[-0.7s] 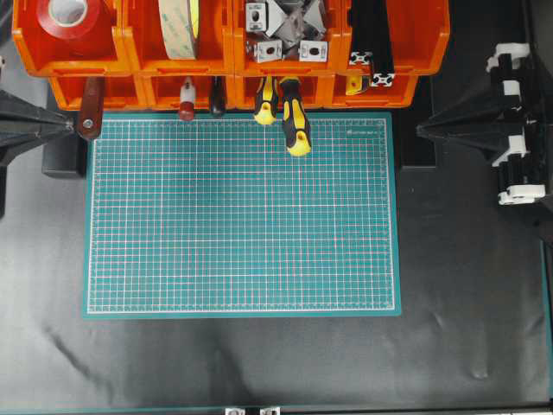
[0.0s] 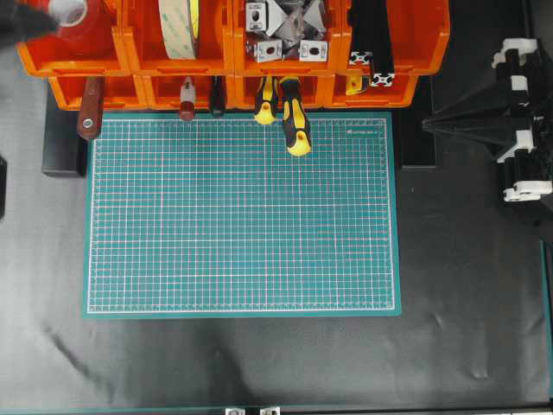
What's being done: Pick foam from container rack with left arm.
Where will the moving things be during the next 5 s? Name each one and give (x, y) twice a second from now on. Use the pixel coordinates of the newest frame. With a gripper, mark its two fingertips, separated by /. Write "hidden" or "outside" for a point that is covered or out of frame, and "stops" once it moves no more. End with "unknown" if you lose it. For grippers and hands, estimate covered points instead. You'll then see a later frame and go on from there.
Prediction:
black foam tape roll: (179, 17) (179, 17) (179, 17) (179, 17) (177, 28) (175, 38) (182, 75) (221, 209) (212, 213) (210, 207) (228, 234)
robot's left gripper: (67, 12)/(66, 15) outside outside outside outside outside (174, 111)/(173, 143) (215, 238)/(208, 267) (200, 240)/(193, 265) (201, 227)/(195, 252) (226, 210)/(212, 277)
robot's right gripper: (432, 104)/(432, 93) (434, 104)/(434, 94) (438, 113)/(437, 102) (443, 111)/(441, 100) (443, 111)/(441, 100) (444, 112)/(443, 101) (456, 107)/(454, 95) (472, 96)/(471, 85) (492, 86)/(489, 75) (494, 86)/(492, 74) (510, 78)/(506, 66)

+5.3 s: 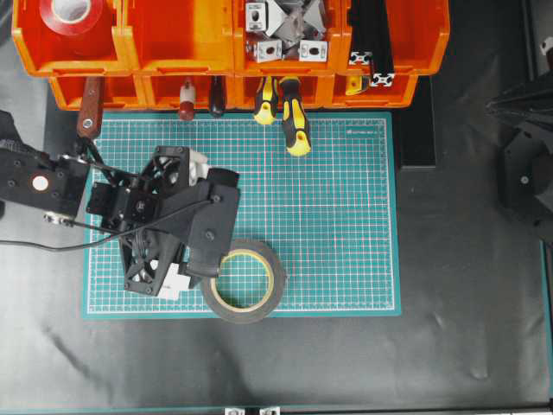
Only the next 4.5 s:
robot's left gripper: (227, 209)/(213, 274) (210, 214)/(193, 281) (116, 206)/(93, 274) (88, 197)/(57, 269) (98, 202)/(66, 275) (92, 201)/(58, 275) (93, 197)/(59, 270) (95, 198)/(61, 272) stops

